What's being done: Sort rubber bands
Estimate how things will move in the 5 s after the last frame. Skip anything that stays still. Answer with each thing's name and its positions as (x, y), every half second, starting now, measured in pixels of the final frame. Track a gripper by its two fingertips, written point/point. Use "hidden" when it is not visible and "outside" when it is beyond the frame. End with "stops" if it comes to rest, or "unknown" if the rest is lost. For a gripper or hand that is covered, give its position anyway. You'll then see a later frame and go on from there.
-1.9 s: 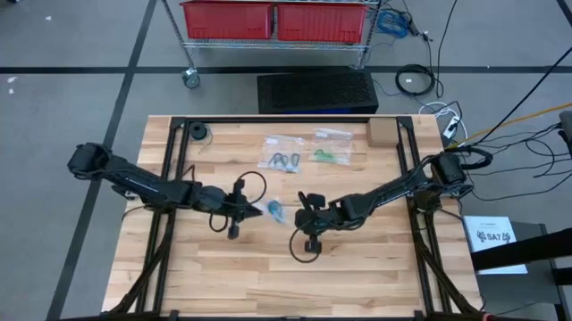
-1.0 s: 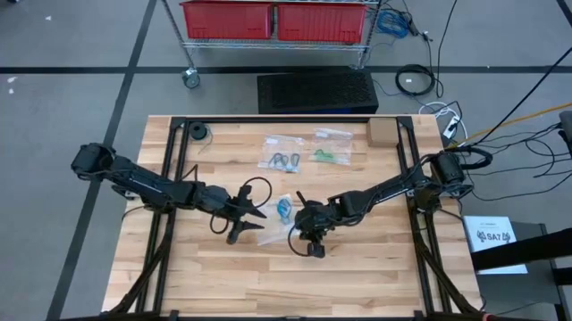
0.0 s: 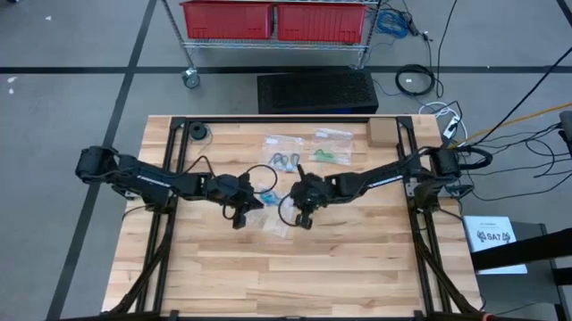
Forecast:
clear bag with blue rubber bands: (273, 212) (272, 212) (271, 211) (270, 220) (270, 230) (271, 228) (271, 227) (272, 226) (275, 225) (279, 224) (285, 222)
robot's left gripper: (262, 206)/(262, 208) (264, 187)/(264, 187) (262, 185)/(262, 185) (259, 198)/(259, 198) (260, 204)/(260, 204) (263, 201)/(263, 201) (263, 199)/(263, 199) (265, 198)/(265, 198) (264, 197)/(264, 197) (267, 196)/(267, 196) (275, 203)/(275, 203)
robot's right gripper: (297, 202)/(297, 202) (283, 229)/(283, 229) (286, 240)/(286, 240) (293, 224)/(293, 224) (302, 229)/(302, 229) (291, 224)/(295, 222) (291, 226)/(296, 224) (287, 225)/(292, 224) (287, 222)/(292, 219) (290, 202)/(290, 202) (292, 200)/(292, 200)

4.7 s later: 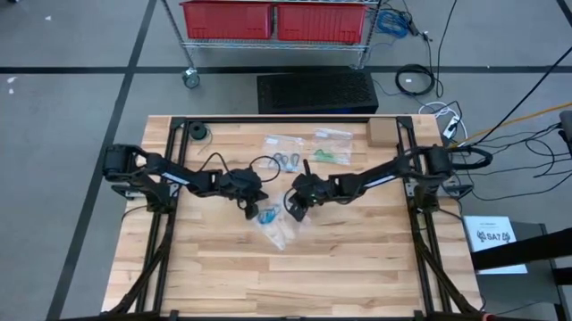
clear bag with blue rubber bands: (280, 224) (288, 221) (297, 217) (299, 217) (299, 215) (299, 213) (298, 213) (296, 212) (294, 213) stops
robot's left gripper: (267, 197)/(267, 197) (279, 204)/(279, 204) (286, 198)/(284, 205) (287, 200)/(286, 207) (287, 203)/(287, 204) (288, 203)/(288, 203) stops
robot's right gripper: (289, 200)/(289, 200) (298, 203)/(298, 203) (302, 205)/(302, 205) (300, 205)/(300, 205) (300, 204)/(300, 204) (295, 201)/(297, 195) (289, 202)/(291, 194) (289, 202)/(291, 195) (289, 200)/(290, 197) (293, 200)/(293, 199) (300, 204)/(300, 204)

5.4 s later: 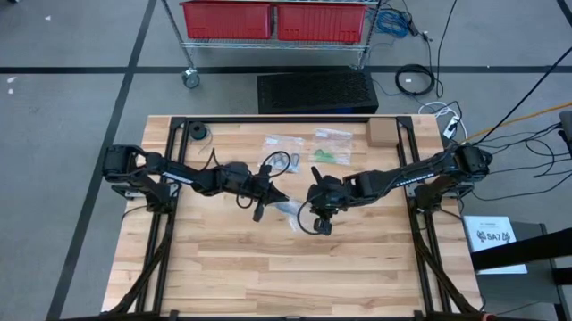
clear bag with blue rubber bands: (292, 214) (291, 213) (288, 210) (278, 210) (276, 208) (275, 214) (274, 216) (274, 216) (266, 212) (259, 209) (257, 206)
clear bag with green rubber bands: (332, 146) (332, 146) (332, 146) (332, 146) (332, 146) (332, 147) (328, 168) (327, 174) (324, 192) (322, 206) (321, 206)
robot's left gripper: (289, 199)/(289, 199) (289, 198)/(289, 198) (279, 191)/(279, 191) (267, 192)/(267, 193) (255, 188)/(257, 194) (255, 197)/(256, 203) (258, 191)/(258, 197) (268, 204)/(268, 209) (260, 208)/(260, 208) (255, 200)/(255, 200) (254, 195)/(254, 195)
robot's right gripper: (311, 211)/(311, 210) (324, 215)/(324, 214) (325, 210)/(326, 207) (322, 184)/(325, 176) (335, 160)/(339, 154) (337, 161)/(338, 160) (333, 184)/(333, 184) (324, 173)/(324, 173) (321, 187)/(321, 187) (312, 208)/(312, 208) (295, 171)/(295, 171)

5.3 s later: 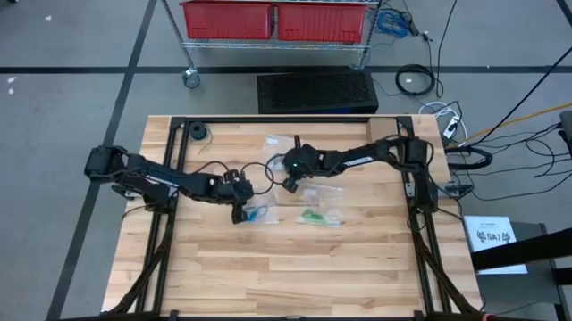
clear bag with blue rubber bands: (256, 204) (249, 202) (245, 200) (245, 202) (245, 202) (245, 202) (244, 202) (243, 199) (236, 196) stops
clear bag with gray rubber bands: (282, 153) (284, 165) (284, 167) (284, 167) (284, 167) (284, 167) (284, 167) (284, 167) (286, 171) (287, 193) (286, 200)
clear bag with green rubber bands: (321, 206) (321, 206) (321, 206) (321, 206) (324, 211) (347, 206) (354, 204) stops
robot's left gripper: (251, 197)/(251, 198) (242, 197)/(242, 197) (238, 192)/(238, 192) (236, 193)/(237, 199) (246, 200)/(246, 201) (237, 194)/(237, 194) (251, 197)/(251, 197) (242, 193)/(242, 193) (231, 188)/(231, 188) stops
robot's right gripper: (288, 167)/(288, 167) (285, 177)/(285, 177) (292, 182)/(292, 182) (294, 183)/(294, 183) (307, 202)/(307, 202) (329, 202)/(329, 202) (312, 188)/(312, 188) (285, 171)/(285, 171) (284, 178)/(284, 178) (290, 206)/(290, 206) (291, 211)/(291, 211)

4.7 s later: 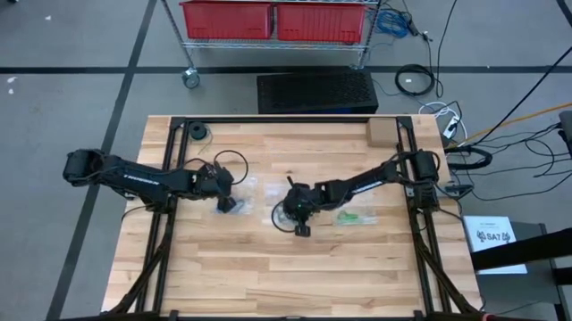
clear bag with green rubber bands: (354, 204) (354, 204) (352, 204) (348, 202) (342, 196) stops
robot's left gripper: (230, 186)/(230, 186) (231, 186)/(231, 186) (231, 186)/(231, 186) (233, 186)/(233, 186) (234, 187)/(234, 187) (237, 182)/(237, 182) (241, 180)/(241, 180) (236, 160)/(236, 160) (218, 156)/(218, 156) (218, 154)/(218, 154) (215, 151)/(215, 151)
robot's right gripper: (292, 217)/(292, 217) (291, 205)/(291, 205) (327, 194)/(327, 194) (339, 201)/(339, 201) (334, 192)/(334, 192) (329, 187)/(329, 187) (344, 184)/(344, 184) (350, 169)/(350, 169) (361, 165)/(361, 165) (356, 161)/(356, 161) (359, 168)/(359, 168)

